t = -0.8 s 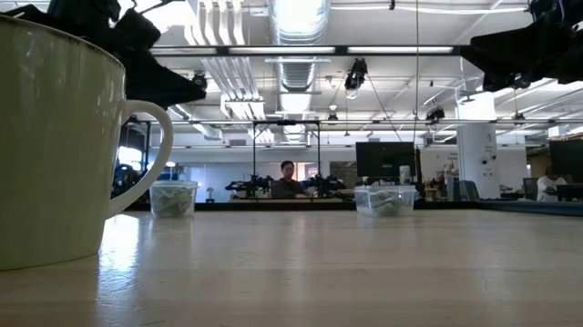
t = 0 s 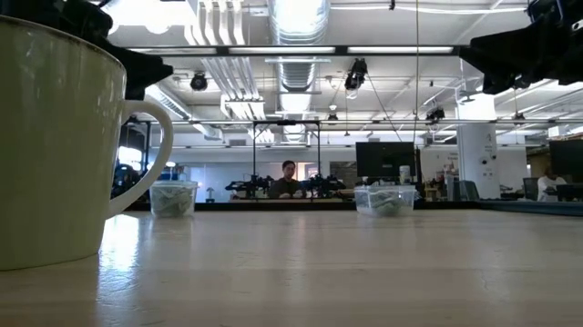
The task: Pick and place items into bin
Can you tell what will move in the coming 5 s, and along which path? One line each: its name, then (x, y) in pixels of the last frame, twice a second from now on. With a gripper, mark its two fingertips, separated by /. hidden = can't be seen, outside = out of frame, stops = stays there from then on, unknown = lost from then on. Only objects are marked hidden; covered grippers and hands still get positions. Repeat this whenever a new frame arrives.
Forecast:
robot's left gripper: (173, 67)/(165, 60) (156, 64)/(146, 56) (149, 69)/(136, 60) (136, 82)/(120, 76) (136, 84)/(120, 79) (136, 85)/(120, 79) (136, 85)/(120, 79) (138, 88)/(122, 83) (147, 96)/(136, 92) stops
robot's right gripper: (468, 47)/(459, 54) (468, 48)/(459, 55) (468, 48)/(459, 55) (468, 50)/(459, 57) (468, 57)/(459, 64) (468, 74)/(461, 80) stops

